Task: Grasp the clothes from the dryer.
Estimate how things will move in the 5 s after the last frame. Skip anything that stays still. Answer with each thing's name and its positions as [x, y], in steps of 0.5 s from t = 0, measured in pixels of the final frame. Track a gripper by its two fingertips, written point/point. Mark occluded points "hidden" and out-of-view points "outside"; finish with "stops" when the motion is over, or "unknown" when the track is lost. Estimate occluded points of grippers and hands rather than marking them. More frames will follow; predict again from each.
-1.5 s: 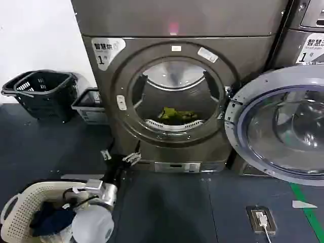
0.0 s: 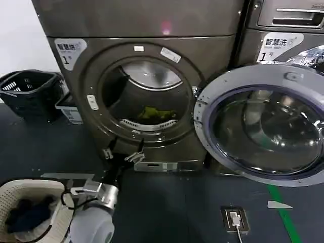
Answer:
yellow-green garment: [156, 116] [151, 115] [149, 115] [150, 118] [150, 126] [150, 132] [150, 133] stops
left gripper: [116, 137]/[143, 138] [118, 134]/[144, 136] [115, 132]/[142, 134] [113, 132]/[140, 133] [111, 132]/[137, 134] [111, 132]/[137, 133] [122, 120]/[145, 124] [139, 103]/[155, 110] [135, 125]/[150, 125] [135, 139]/[147, 134] [140, 139]/[149, 135]

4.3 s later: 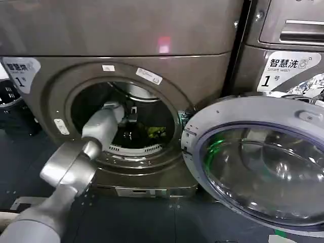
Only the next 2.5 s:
yellow-green garment: [150, 133] [152, 133] [153, 133] [153, 132] [148, 119] [141, 110]
left gripper: [133, 139]/[146, 134] [138, 139]/[148, 135] [142, 138]/[149, 135] [146, 135]/[149, 134] [142, 109]/[145, 108] [134, 94]/[137, 93]

